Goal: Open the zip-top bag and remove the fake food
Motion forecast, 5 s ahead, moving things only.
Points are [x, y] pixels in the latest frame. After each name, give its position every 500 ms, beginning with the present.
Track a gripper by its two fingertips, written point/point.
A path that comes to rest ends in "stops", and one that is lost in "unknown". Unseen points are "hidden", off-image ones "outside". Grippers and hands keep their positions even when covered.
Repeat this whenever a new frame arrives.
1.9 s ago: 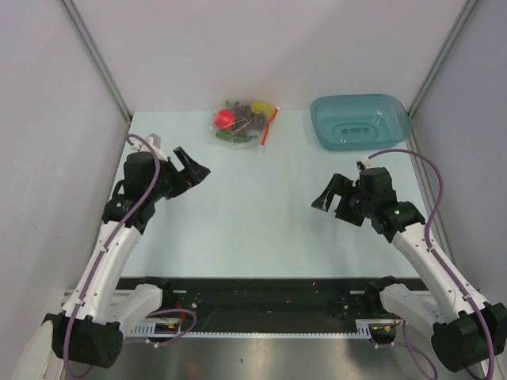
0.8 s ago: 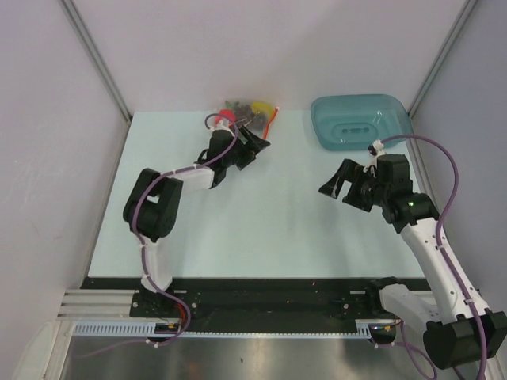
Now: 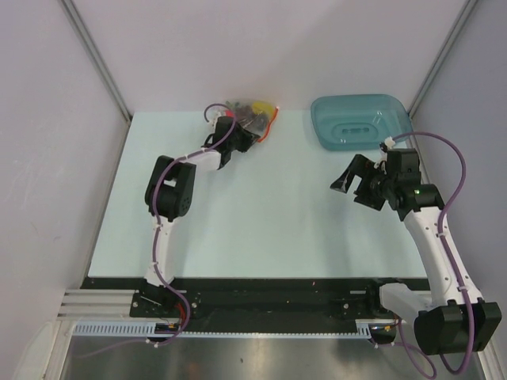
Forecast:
clear zip-top bag with orange zipper: [243, 122] [247, 155] [243, 176] [242, 178] stops
yellow fake fruit: [263, 109] [267, 148] [268, 171] [267, 173] hidden hidden [267, 173] [265, 171] [263, 169] [262, 168] hidden
dark round fake fruit: [260, 121] [258, 159] [255, 182] [254, 184] hidden hidden hidden [253, 182] [252, 181] [251, 180] hidden
robot's left gripper: [259, 137]/[259, 137] [246, 167]/[246, 167] [220, 202]/[227, 199] [225, 220]/[238, 211] [268, 193]/[283, 187] [269, 188]/[278, 193] [273, 186]/[281, 194] [267, 183]/[272, 189] [264, 185]/[264, 185] [268, 172]/[268, 172] [253, 182]/[265, 189]
robot's right gripper: [333, 186]/[355, 198] [321, 198]/[343, 208] [302, 206]/[322, 216] [300, 212]/[320, 220] [303, 216]/[323, 224] [321, 209]/[340, 220] [321, 216]/[340, 227] [323, 219]/[343, 230] [325, 226]/[346, 237] [325, 225]/[345, 237] [306, 207]/[325, 219]

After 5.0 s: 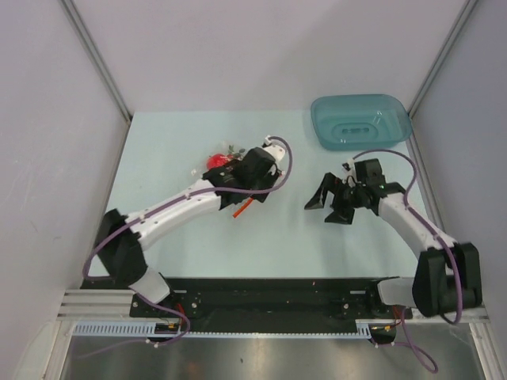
yellow fake fruit: hidden [262, 169] [263, 175] [255, 182] [247, 188] hidden hidden hidden hidden hidden hidden
dark round fake fruit: hidden [251, 181] [249, 185] [239, 190] hidden hidden hidden hidden hidden hidden hidden
robot's left gripper: [253, 182]/[265, 189] [212, 207]/[225, 207] [207, 201]/[216, 198] [197, 180]/[210, 179] [232, 207]/[245, 212] [233, 200]/[246, 212] [241, 186]/[252, 196] [243, 183]/[243, 183] [245, 185]/[245, 185] [247, 190]/[247, 190] [248, 190]/[248, 190]
robot's right gripper: [306, 207]/[325, 219] [276, 165]/[294, 172] [260, 162]/[278, 168] [257, 181]/[269, 190] [257, 191]/[257, 191] [253, 182]/[253, 182] [252, 181]/[252, 181] [251, 178]/[251, 178] [248, 175]/[258, 188] [253, 178]/[261, 191] [254, 186]/[256, 189]

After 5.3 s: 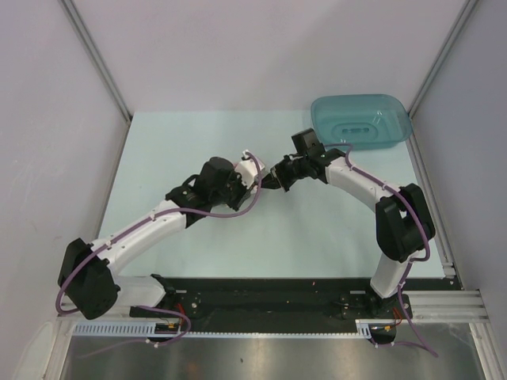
clear zip-top bag with orange zipper: [240, 183] [243, 184] [245, 184] [245, 184] [244, 185] [244, 185] [244, 185] [246, 184] [249, 185] [249, 192] [253, 194]
yellow fake fruit: hidden hidden hidden hidden hidden hidden hidden hidden [245, 185] [243, 195] [250, 199]
robot's left gripper: [247, 191]/[250, 195] [254, 188]/[259, 195] [258, 187]/[259, 188] [252, 183]/[257, 189] [247, 180]/[256, 191] [252, 183]/[253, 184] [249, 184]/[249, 185] [239, 189]/[240, 189] [222, 200]/[223, 201] [221, 211]/[222, 212] [229, 223]/[230, 223]
robot's right gripper: [254, 187]/[254, 187] [255, 187]/[255, 187] [255, 185]/[255, 185] [256, 184]/[256, 184] [252, 184]/[252, 184] [252, 185]/[252, 185] [251, 183]/[251, 183] [260, 177]/[260, 177] [277, 170]/[277, 170] [275, 147]/[275, 147] [282, 153]/[287, 157]

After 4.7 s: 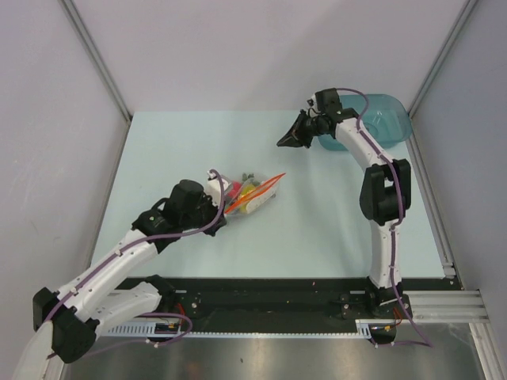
clear zip-top bag with orange zipper: [250, 194] [255, 194] [254, 196] [250, 196] [245, 196] [245, 199] [249, 204] [250, 206] [251, 205] stops
yellow fake fruit: [247, 198] [252, 199] [257, 199] [256, 201] [253, 198] [256, 196] [264, 199] stops
robot's left gripper: [224, 221]/[225, 221] [235, 218]/[235, 218] [247, 220]/[248, 221] [251, 222]/[252, 223] [246, 225]/[247, 226] [237, 227]/[251, 234] [257, 204]/[264, 205] [263, 199]/[273, 201] [272, 202]/[274, 202] [272, 196]/[272, 196] [270, 190]/[270, 190]
robot's right gripper: [278, 145]/[278, 145] [296, 155]/[317, 165] [259, 187]/[282, 201] [258, 194]/[265, 199] [257, 189]/[257, 189] [254, 185]/[258, 186] [254, 189]/[276, 194] [256, 184]/[277, 190] [260, 178]/[281, 187] [282, 182]/[306, 191] [281, 188]/[283, 189]

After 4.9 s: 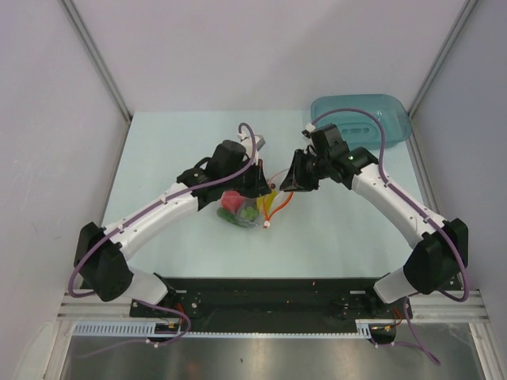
yellow fake fruit: [265, 200] [265, 202] [268, 203] [271, 205] [272, 207] [273, 208] [272, 207] [271, 210] [274, 211] [306, 175] [337, 141]
robot's left gripper: [270, 190]/[270, 190] [273, 191]/[273, 191] [273, 193]/[273, 193] [269, 201]/[269, 201] [267, 206]/[267, 206] [268, 207]/[268, 207] [267, 210]/[267, 210] [265, 210]/[265, 210] [257, 205]/[257, 205] [259, 203]/[259, 203] [262, 201]/[262, 201]
robot's right gripper: [281, 188]/[285, 189] [272, 196]/[272, 196] [271, 205]/[271, 205] [277, 212]/[283, 213] [266, 203]/[279, 207] [268, 202]/[283, 207] [267, 204]/[278, 208] [268, 203]/[277, 206] [272, 211]/[280, 215] [306, 170]/[313, 176] [343, 135]/[349, 143]

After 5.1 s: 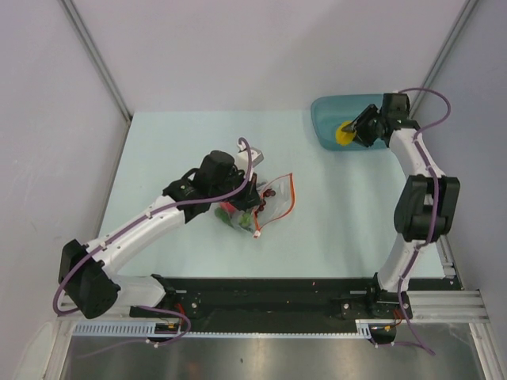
clear zip-top bag with orange zipper: [255, 205] [256, 206] [259, 206] [262, 204] [260, 205] [258, 208] [259, 213] [262, 215] [265, 215] stops
yellow fake fruit: [345, 133] [336, 133] [335, 137] stops
dark round fake fruit: hidden hidden hidden [261, 214] [261, 214] [262, 217] [268, 222] [277, 218] [300, 201] [328, 169] [347, 146]
robot's left gripper: [262, 201]/[262, 201] [267, 205]/[267, 205] [274, 202]/[274, 202] [277, 195]/[277, 195] [278, 195]/[278, 195] [278, 200]/[278, 200] [283, 208]/[283, 208] [285, 206]/[285, 206] [279, 210]/[279, 210] [277, 212]/[277, 212] [276, 214]/[276, 214]
robot's right gripper: [344, 130]/[351, 138] [341, 118]/[353, 130] [311, 167]/[325, 175] [286, 200]/[288, 201] [271, 212]/[276, 213] [263, 216]/[279, 219] [261, 227]/[278, 229] [270, 221]/[284, 224] [289, 205]/[301, 210] [320, 160]/[331, 169] [351, 133]/[362, 144]

